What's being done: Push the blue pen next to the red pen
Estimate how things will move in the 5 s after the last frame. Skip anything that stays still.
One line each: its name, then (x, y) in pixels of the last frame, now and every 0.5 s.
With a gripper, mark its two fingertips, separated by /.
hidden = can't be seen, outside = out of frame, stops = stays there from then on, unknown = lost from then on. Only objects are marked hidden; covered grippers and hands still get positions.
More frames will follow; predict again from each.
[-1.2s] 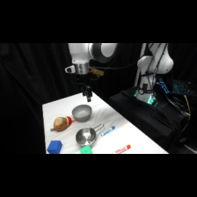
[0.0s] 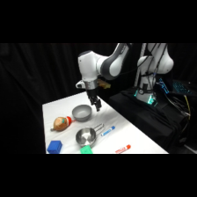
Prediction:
blue pen: (108, 131) (108, 131) (108, 131) (108, 131) (108, 131) (109, 132) (111, 135) (114, 139) (115, 142) stops
gripper: (93, 104)/(98, 110) (94, 109)/(100, 115) (97, 113)/(103, 119) (99, 115)/(105, 121) (101, 118)/(108, 124) (103, 120)/(111, 128) (106, 123)/(114, 131) (110, 126)/(119, 135) (110, 128)/(120, 138) (111, 132)/(122, 142) (111, 130)/(121, 141)

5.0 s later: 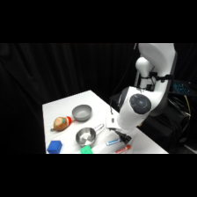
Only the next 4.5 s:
blue pen: (115, 142) (115, 142) (115, 142) (115, 142) (115, 142) (117, 144) (118, 147) stops
gripper: (111, 130)/(121, 141) (107, 125)/(115, 137) (106, 124)/(113, 135) (105, 125)/(111, 136) (105, 127)/(112, 138) (107, 130)/(115, 142) (109, 132)/(117, 144) (109, 132)/(117, 144) (107, 125)/(115, 137) (107, 115)/(115, 126)

